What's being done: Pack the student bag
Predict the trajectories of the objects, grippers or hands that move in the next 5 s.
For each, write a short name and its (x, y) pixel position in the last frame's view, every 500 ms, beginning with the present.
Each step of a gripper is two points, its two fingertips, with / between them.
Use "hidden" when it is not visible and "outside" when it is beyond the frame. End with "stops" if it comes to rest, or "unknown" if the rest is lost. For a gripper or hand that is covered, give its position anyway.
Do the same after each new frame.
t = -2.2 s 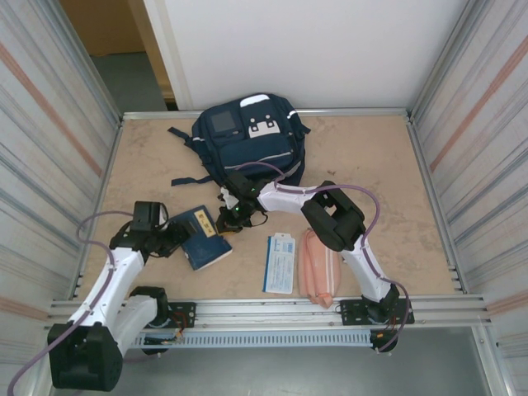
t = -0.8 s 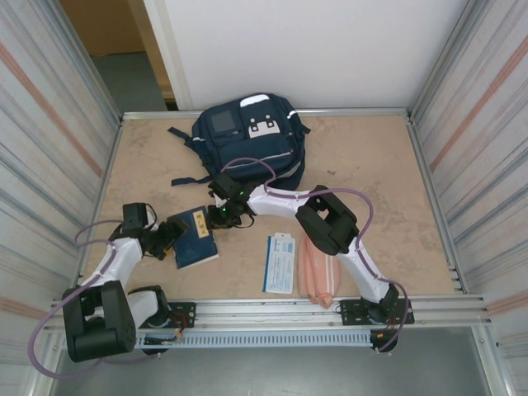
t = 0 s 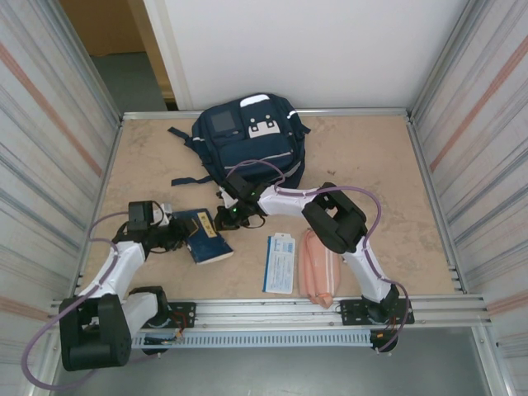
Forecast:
navy book with yellow label: (202, 236) (201, 213) (226, 192) (253, 171) (271, 161) (282, 162) (305, 160) (340, 155) (335, 162) (315, 174) (290, 172)
navy backpack: (250, 148) (250, 148) (250, 148) (250, 148) (250, 148) (250, 148) (250, 148) (250, 148) (250, 148) (250, 151) (253, 165)
robot's left gripper: (194, 232)/(198, 227) (191, 210)/(192, 209) (215, 175)/(216, 174) (253, 160)/(254, 158) (264, 155)/(264, 153) (271, 159)/(272, 157) (253, 166)/(263, 163) (251, 171)/(263, 182) (254, 172)/(256, 174) (252, 137)/(253, 137) (256, 135)/(256, 135)
robot's right gripper: (217, 229)/(218, 229) (226, 219)/(234, 218) (266, 189)/(282, 184) (276, 186)/(290, 201) (284, 170)/(289, 192) (293, 168)/(293, 169) (328, 160)/(329, 161) (358, 165)/(359, 166) (356, 170)/(357, 171) (331, 181)/(332, 183) (295, 177)/(296, 178)

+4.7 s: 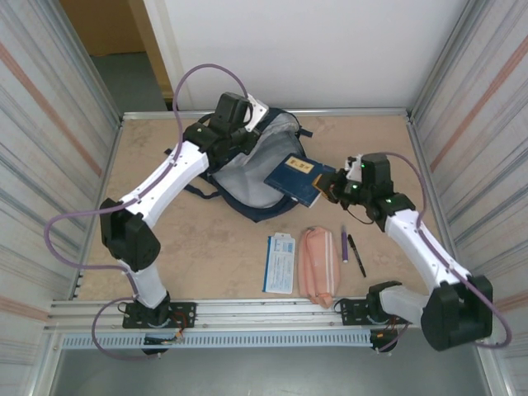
navy book with yellow label: (299, 179) (282, 167) hidden hidden hidden hidden hidden hidden hidden hidden hidden
navy backpack: (250, 163) (256, 168) (260, 173) (261, 173) (258, 171) (255, 170) (252, 169) (250, 168) (250, 168) (238, 168) (227, 169)
robot's left gripper: (250, 129)/(251, 130) (258, 143)/(259, 143) (267, 151)/(267, 151) (269, 151)/(270, 151) (261, 152)/(261, 152) (259, 154)/(259, 154) (260, 169)/(267, 172) (197, 187)/(210, 185) (211, 188)/(211, 188) (211, 202)/(211, 202) (204, 213)/(216, 205)
robot's right gripper: (315, 183)/(316, 184) (292, 165)/(293, 167) (273, 164)/(274, 165) (260, 165)/(261, 167) (265, 165)/(271, 176) (295, 173)/(304, 185) (314, 184)/(330, 190) (285, 193)/(302, 193) (283, 198)/(299, 198) (278, 192)/(291, 193) (281, 176)/(294, 177)

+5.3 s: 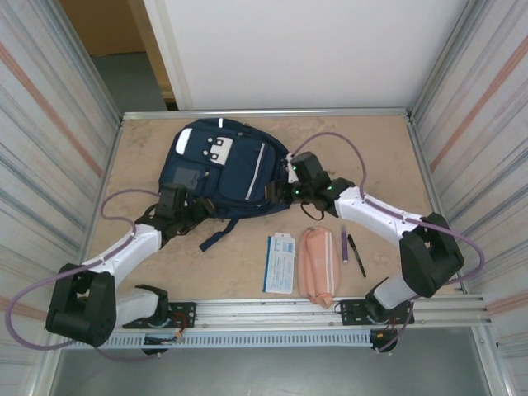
navy backpack: (226, 170) (226, 170) (227, 171) (229, 172) (226, 172) (231, 175) (234, 176) (236, 176) (236, 176) (231, 176) (227, 173)
robot's left gripper: (197, 217)/(210, 207) (208, 210)/(209, 210) (212, 204)/(213, 204) (215, 204)/(215, 203) (204, 205)/(204, 205) (212, 212)/(212, 212) (225, 214)/(226, 214) (229, 213)/(229, 213) (228, 214)/(228, 213) (221, 212)/(221, 211) (189, 206)/(189, 205)
robot's right gripper: (271, 190)/(285, 189) (234, 231)/(246, 226) (224, 221)/(238, 217) (233, 210)/(233, 210) (254, 216)/(254, 216) (244, 231)/(255, 225) (243, 237)/(256, 225) (238, 225)/(252, 216) (246, 215)/(249, 213) (247, 216)/(248, 215) (253, 214)/(253, 214)

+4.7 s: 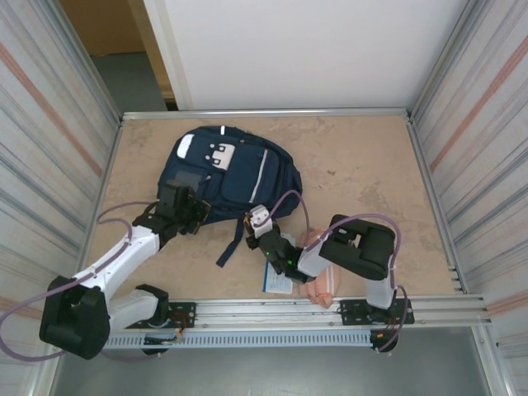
navy backpack: (229, 176) (225, 172) (222, 168) (219, 165) (219, 168) (218, 170) (215, 171) (210, 172) (209, 178) (208, 184) (208, 186)
robot's left gripper: (207, 208)/(207, 208) (183, 201)/(183, 201) (181, 188)/(187, 179) (207, 227)/(215, 213) (212, 226)/(219, 211) (218, 229)/(225, 214) (217, 220)/(217, 219) (182, 211)/(183, 208) (189, 209)/(199, 198) (197, 232)/(208, 216) (196, 226)/(196, 226)
robot's right gripper: (251, 215)/(251, 215) (255, 214)/(255, 214) (247, 211)/(247, 210) (236, 221)/(236, 220) (231, 229)/(231, 229) (227, 232)/(228, 232) (234, 227)/(234, 226) (263, 207)/(263, 207) (244, 215)/(244, 215) (224, 232)/(224, 232) (232, 226)/(232, 226)

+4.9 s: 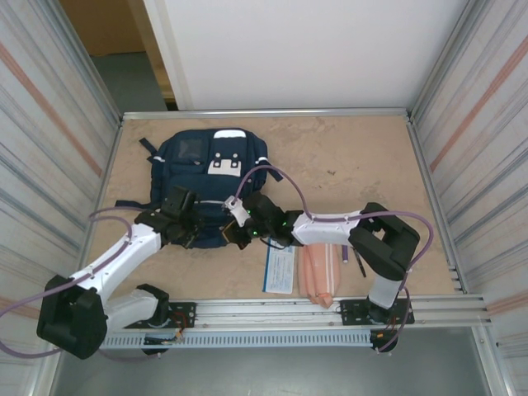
navy backpack: (208, 186) (210, 183) (210, 182) (210, 184) (210, 184) (210, 184) (210, 184) (212, 184) (216, 189) stops
robot's left gripper: (198, 227)/(198, 227) (193, 221)/(194, 221) (196, 222)/(196, 222) (195, 212)/(207, 210) (222, 200)/(239, 205) (223, 197)/(241, 205) (228, 198)/(242, 199) (236, 193)/(236, 193) (243, 191)/(244, 191) stops
robot's right gripper: (225, 231)/(226, 231) (261, 201)/(262, 201) (267, 191)/(267, 191) (277, 197)/(283, 195) (301, 170)/(330, 171) (302, 178)/(329, 180) (294, 187)/(319, 187) (281, 183)/(305, 178) (250, 178)/(260, 172) (250, 180)/(258, 172) (258, 180)/(263, 175)

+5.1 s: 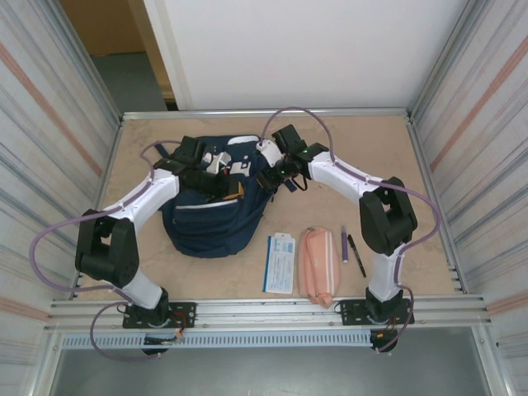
robot's right gripper: (262, 179)/(270, 173) (272, 173)/(283, 169) (261, 179)/(267, 173) (263, 184)/(267, 179) (262, 187)/(266, 181) (265, 191)/(266, 189) (268, 189)/(268, 189) (267, 186)/(267, 186) (264, 186)/(266, 184) (261, 184)/(261, 184) (261, 188)/(261, 188)

